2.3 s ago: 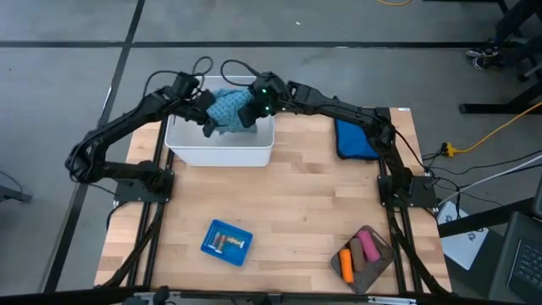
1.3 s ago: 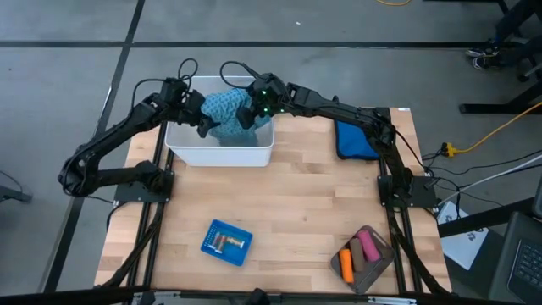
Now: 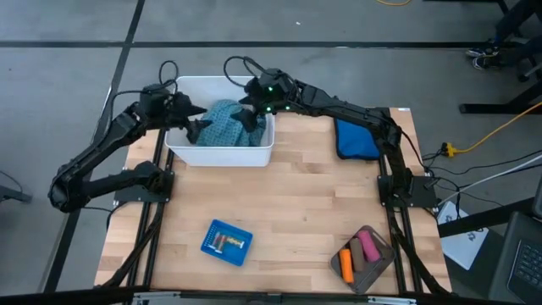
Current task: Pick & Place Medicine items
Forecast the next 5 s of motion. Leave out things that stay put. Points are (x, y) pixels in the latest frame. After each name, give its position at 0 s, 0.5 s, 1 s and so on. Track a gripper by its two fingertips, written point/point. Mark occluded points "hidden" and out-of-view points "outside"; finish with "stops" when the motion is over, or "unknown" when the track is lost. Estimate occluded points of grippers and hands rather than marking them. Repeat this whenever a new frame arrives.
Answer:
left gripper: (208, 110)/(213, 122) (154, 124)/(157, 140) (129, 137)/(132, 151) (182, 143)/(183, 156) (197, 135)/(199, 147) (199, 147)/(199, 160) (200, 164)/(195, 179) (201, 178)/(194, 194) (204, 189)/(198, 204) (207, 199)/(201, 213) (206, 203)/(198, 216)
right gripper: (237, 102)/(229, 116) (237, 132)/(237, 152) (250, 173)/(257, 193) (266, 187)/(277, 207) (298, 184)/(306, 203) (303, 179)/(311, 198) (302, 175)/(309, 193) (301, 172)/(307, 191) (301, 172)/(307, 191) (301, 173)/(307, 191) (306, 183)/(315, 200)

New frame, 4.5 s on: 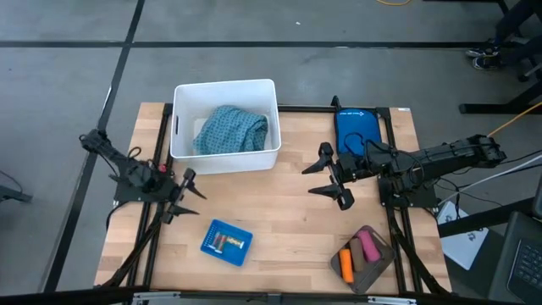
right gripper: (301, 173)/(307, 191) (306, 183)/(315, 200) (322, 186)/(329, 202) (336, 182)/(345, 199) (350, 171)/(357, 187) (338, 164)/(340, 179) stops

